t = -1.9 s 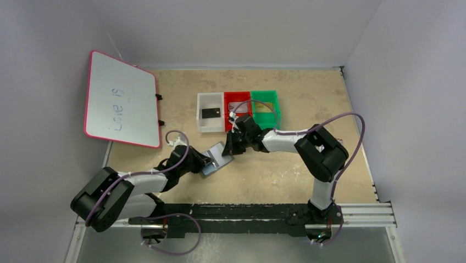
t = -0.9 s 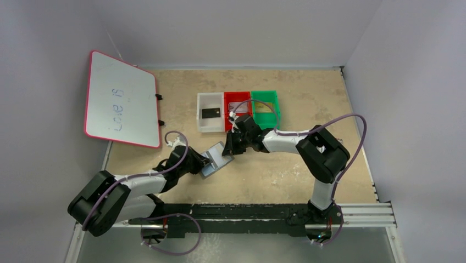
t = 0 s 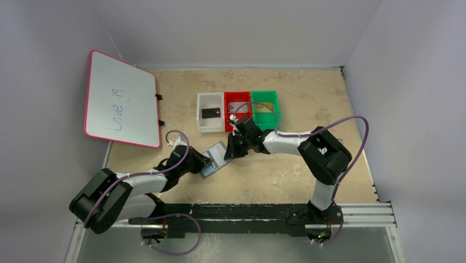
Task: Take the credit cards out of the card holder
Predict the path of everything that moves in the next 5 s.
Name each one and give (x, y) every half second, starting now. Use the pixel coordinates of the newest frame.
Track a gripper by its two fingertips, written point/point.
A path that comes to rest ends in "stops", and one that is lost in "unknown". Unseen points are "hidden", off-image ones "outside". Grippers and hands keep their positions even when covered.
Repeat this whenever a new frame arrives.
robot's right gripper: (224, 159)/(225, 159) (221, 157)/(223, 156) (220, 158)/(221, 158) (220, 159)/(221, 158) (220, 159)/(221, 159) (220, 157)/(221, 157) (214, 158)/(215, 158) stops

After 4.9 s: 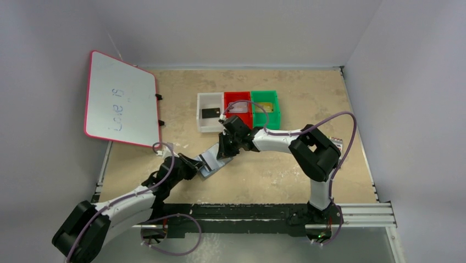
silver credit card: (210, 159) (208, 155) (206, 155) (209, 146) (211, 137) (216, 135) (218, 135) (219, 134) (219, 135) (224, 127) (231, 116)
robot's left gripper: (204, 163)/(204, 163) (202, 156)/(202, 156) (201, 155)/(201, 155) (203, 146)/(203, 146) (206, 138)/(206, 138) (212, 136)/(212, 136) (214, 136)/(214, 136) (213, 136)/(213, 136) (213, 136)/(214, 136) (204, 137)/(210, 134) (191, 137)/(199, 132)
robot's right gripper: (217, 159)/(217, 159) (216, 158)/(217, 158) (216, 145)/(220, 145) (229, 134)/(238, 134) (221, 135)/(225, 133) (219, 137)/(220, 136) (219, 135)/(219, 135) (222, 133)/(222, 133) (222, 134)/(222, 134) (229, 120)/(229, 120) (248, 99)/(248, 99)

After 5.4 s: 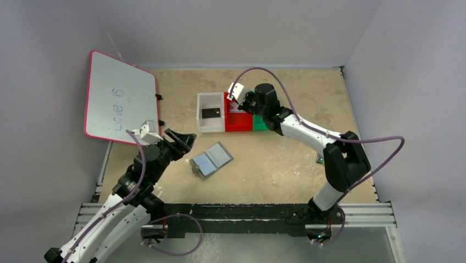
robot's left gripper: (186, 140)/(195, 134) (184, 142)/(193, 136) (180, 141)/(190, 135) (178, 141)/(188, 135) (176, 141)/(186, 135) (179, 142)/(189, 136) (182, 152)/(194, 145) (189, 161)/(200, 154) (192, 166)/(200, 161) (196, 166)/(198, 166) (198, 164)/(198, 164)
robot's right gripper: (241, 100)/(241, 100) (238, 103)/(238, 103) (237, 101)/(237, 101) (237, 102)/(237, 102) (236, 104)/(237, 102) (235, 104)/(236, 95) (219, 117)/(232, 108) (210, 153)/(220, 150) (214, 153)/(222, 152) (213, 155)/(218, 154) (211, 156)/(217, 155)

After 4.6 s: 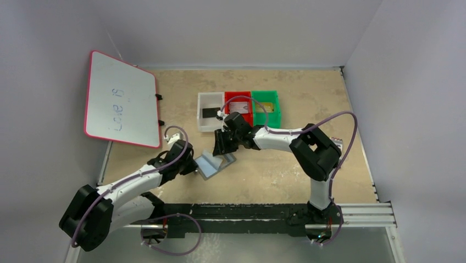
robot's left gripper: (197, 166)/(198, 165) (198, 163)/(199, 163) (195, 157)/(199, 155) (206, 147)/(211, 144) (209, 153)/(214, 150) (209, 159)/(213, 156) (211, 160)/(213, 158) stops

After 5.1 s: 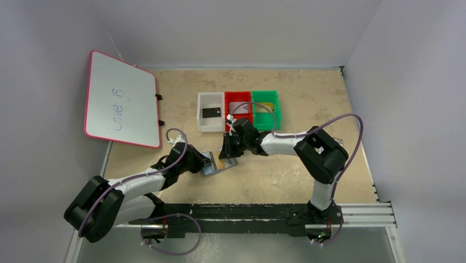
gold credit card: (218, 160) (217, 160) (217, 160) (216, 161) (216, 161) (217, 160) (217, 160) (216, 159) (214, 159) (209, 158) (206, 150)
robot's left gripper: (212, 161)/(212, 161) (210, 162)/(210, 162) (209, 162)/(209, 162) (210, 161)/(210, 161) (211, 161)/(211, 161) (211, 161)/(211, 161) (210, 161)/(210, 161) (213, 161)/(214, 160) (210, 160)/(210, 160) (207, 158)/(207, 158) (205, 149)/(205, 149)
robot's right gripper: (219, 159)/(221, 159) (220, 158)/(222, 158) (220, 158)/(222, 158) (215, 145)/(231, 143) (221, 147)/(226, 147) (217, 160)/(219, 160) (220, 159)/(222, 159) (220, 159)/(222, 159) (220, 159)/(222, 159) (220, 158)/(222, 158) (218, 141)/(230, 141)

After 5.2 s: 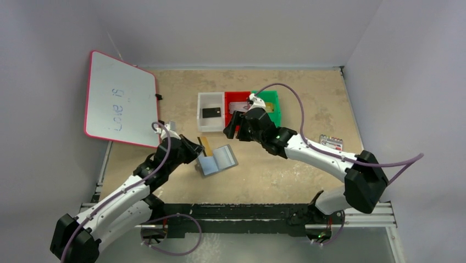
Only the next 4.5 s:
gold credit card: (205, 146) (211, 138) (217, 135) (219, 136) (220, 136) (221, 134) hidden hidden (262, 109) (262, 109)
robot's left gripper: (204, 147)/(204, 147) (208, 139)/(208, 139) (215, 137)/(215, 137) (216, 138)/(216, 138) (216, 137)/(216, 137) (216, 135)/(216, 135) (207, 135)/(212, 133) (200, 140)/(209, 136) (199, 140)/(209, 137) (195, 142)/(206, 138)
robot's right gripper: (223, 131)/(237, 132) (227, 129)/(237, 129) (220, 137)/(222, 137) (221, 135)/(222, 135) (222, 135)/(222, 135) (222, 135)/(222, 135) (238, 111)/(238, 111) (268, 107)/(268, 107) (269, 100)/(269, 100) (266, 104)/(266, 104)

